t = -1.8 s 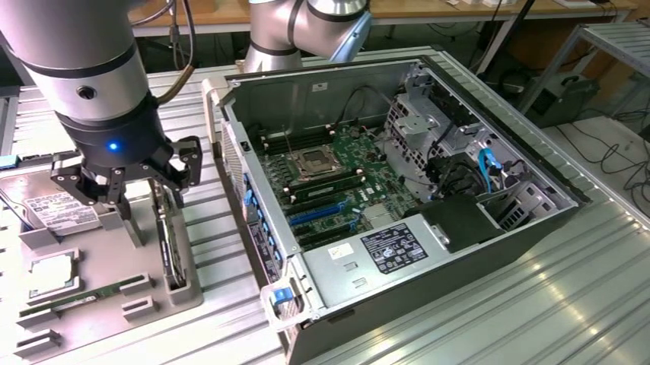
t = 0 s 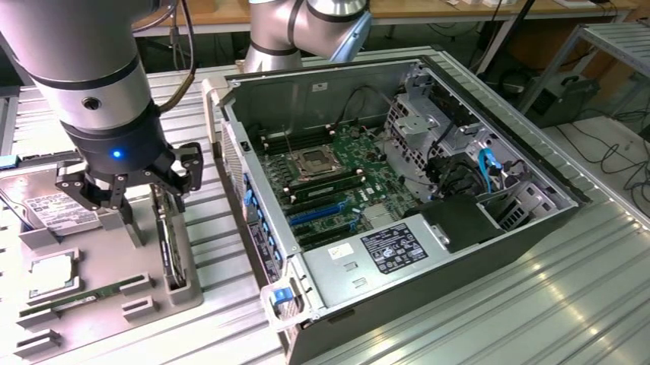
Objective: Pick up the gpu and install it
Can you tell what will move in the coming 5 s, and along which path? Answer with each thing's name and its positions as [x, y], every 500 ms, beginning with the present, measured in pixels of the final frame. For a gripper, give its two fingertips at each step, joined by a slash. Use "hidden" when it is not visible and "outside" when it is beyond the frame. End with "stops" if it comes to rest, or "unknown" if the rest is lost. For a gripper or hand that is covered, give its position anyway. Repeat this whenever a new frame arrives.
gripper: [180, 208]/[133, 218] [180, 210]/[134, 220] [181, 213]/[134, 223] [184, 224]/[139, 234] [187, 233]/[143, 244] [182, 244]/[160, 250] [182, 243]/[160, 250] [179, 245]/[164, 249] stops

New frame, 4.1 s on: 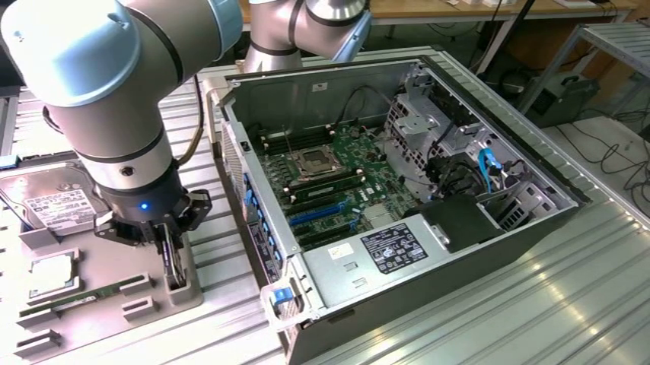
black graphics card: [169, 234] [169, 234] [168, 233] [168, 232] [165, 228] [163, 225] [161, 221] [158, 214] [155, 208] [152, 201] [150, 195]
gripper: [179, 245]/[165, 248] [179, 245]/[165, 249] [179, 245]/[165, 249] [178, 242]/[164, 246] [176, 236]/[162, 240] [174, 232]/[160, 235] [172, 226]/[157, 230] [169, 218]/[154, 222] [167, 211]/[151, 215] [165, 205]/[149, 209] [163, 199]/[146, 203]

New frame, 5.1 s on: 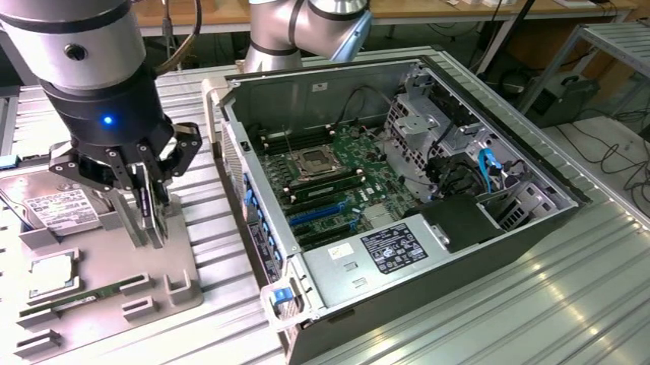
black graphics card: [149, 194] [147, 187] [145, 181] [142, 175] [140, 169] [137, 162] [134, 155] [131, 148] [128, 143] [126, 137] [124, 133]
gripper: [162, 198]/[146, 202] [159, 189]/[142, 193] [157, 183]/[140, 187] [155, 177]/[137, 181] [153, 171]/[135, 175] [151, 165]/[132, 169] [148, 158]/[129, 161] [146, 151]/[127, 155] [145, 149]/[126, 153] [143, 143]/[123, 147] [141, 136]/[120, 140]

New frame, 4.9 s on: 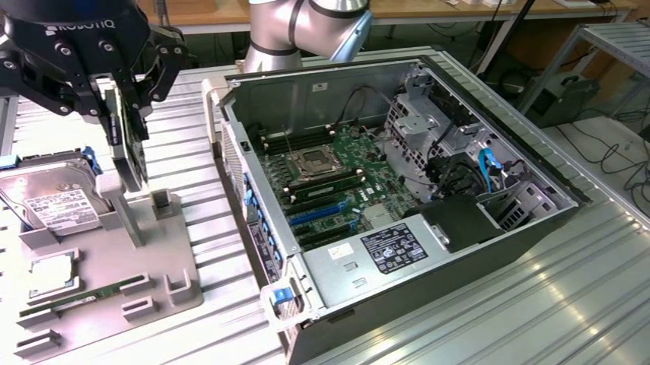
black graphics card: [124, 133] [124, 133] [126, 133] [133, 131] [140, 129] [147, 128] [153, 127] [160, 125] [165, 125] [172, 124] [178, 123]
gripper: [141, 136]/[121, 140] [141, 136]/[120, 139] [143, 135]/[122, 139] [149, 134]/[129, 138] [156, 133]/[136, 137] [162, 132]/[142, 136] [167, 131]/[148, 135] [173, 130]/[154, 134] [179, 129]/[160, 133] [184, 128]/[165, 132] [190, 127]/[171, 131]

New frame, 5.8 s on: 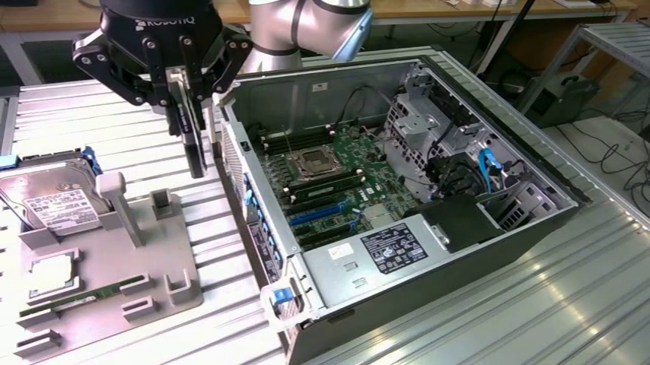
black graphics card: [188, 121] [194, 119] [201, 118] [208, 118] [216, 116] [221, 115] [225, 115] [231, 114] [236, 113] [241, 113] [249, 111]
gripper: [198, 126]/[180, 129] [204, 125]/[186, 128] [211, 124]/[193, 127] [217, 123]/[199, 126] [223, 122]/[205, 125] [228, 121]/[210, 124] [232, 120]/[215, 123] [237, 119]/[220, 122] [241, 118]/[225, 122] [245, 118]/[229, 121] [251, 117]/[235, 120]

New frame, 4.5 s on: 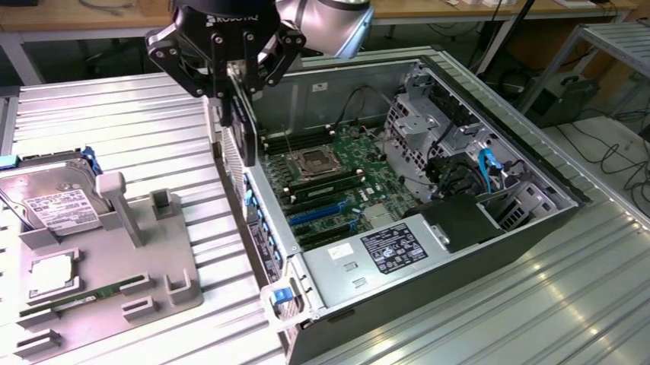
black graphics card: [241, 113] [249, 111] [254, 111] [260, 109] [266, 108] [271, 108] [276, 107] [281, 107] [287, 106] [293, 104] [298, 104]
gripper: [245, 118]/[229, 121] [251, 117]/[235, 120] [256, 116]/[240, 119] [262, 115]/[246, 118] [267, 114]/[251, 117] [270, 114]/[255, 116] [276, 113]/[260, 115] [281, 112]/[266, 115] [286, 111]/[271, 114] [292, 110]/[277, 113] [297, 109]/[282, 112]

